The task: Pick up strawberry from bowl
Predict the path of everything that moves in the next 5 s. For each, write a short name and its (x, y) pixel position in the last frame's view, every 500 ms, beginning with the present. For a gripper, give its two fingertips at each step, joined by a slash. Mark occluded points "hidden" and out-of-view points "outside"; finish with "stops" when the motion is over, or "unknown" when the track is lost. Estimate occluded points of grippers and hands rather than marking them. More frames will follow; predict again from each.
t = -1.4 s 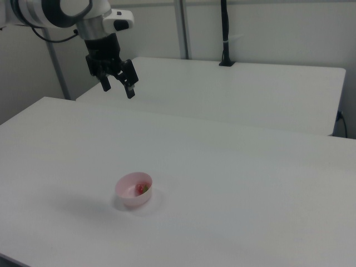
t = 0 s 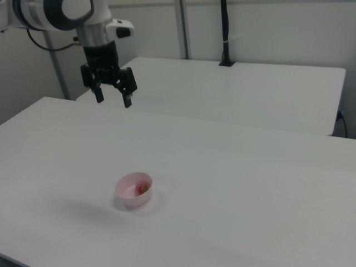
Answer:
gripper: (128, 107)/(103, 102) (142, 155)/(114, 156) (154, 168)/(127, 173) (151, 170)/(125, 177) (148, 174)/(125, 180) (145, 181)/(127, 179) (136, 191)/(131, 181) (137, 198)/(134, 188) (136, 197)/(135, 192) (137, 192)/(136, 189) (140, 195)/(137, 184)

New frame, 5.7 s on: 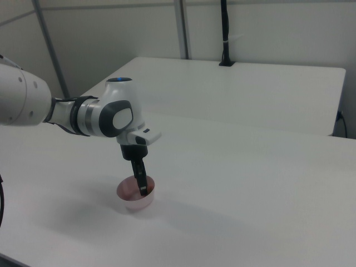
red strawberry: (144, 193) (145, 193) (147, 193) (151, 193) (156, 193) (157, 193) (157, 193) (157, 192) (157, 192) (157, 190) (157, 188)
pink bowl: (136, 192) (138, 192) (140, 192) (146, 192) (152, 191) stops
gripper: (145, 195)/(143, 187) (145, 190)/(144, 188) (144, 202)/(140, 191) (147, 200)/(145, 196) (147, 199)/(146, 195) (153, 197)/(145, 189) (159, 198)/(153, 187) (161, 193)/(158, 180) (161, 197)/(158, 183) (162, 193)/(161, 185) (163, 191)/(161, 185)

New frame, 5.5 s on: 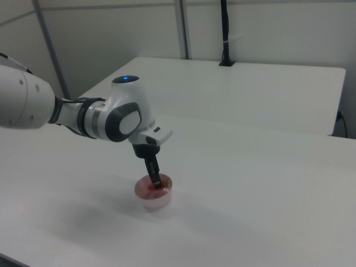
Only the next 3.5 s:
red strawberry: (156, 186) (161, 181) (169, 180) (187, 199) (199, 210) stops
gripper: (160, 187)/(158, 181) (155, 178)/(154, 173) (176, 180)/(171, 175) (194, 200)/(185, 197) (206, 204)/(188, 198) (198, 172)/(173, 161) (142, 114)/(119, 102) (137, 106)/(113, 100)

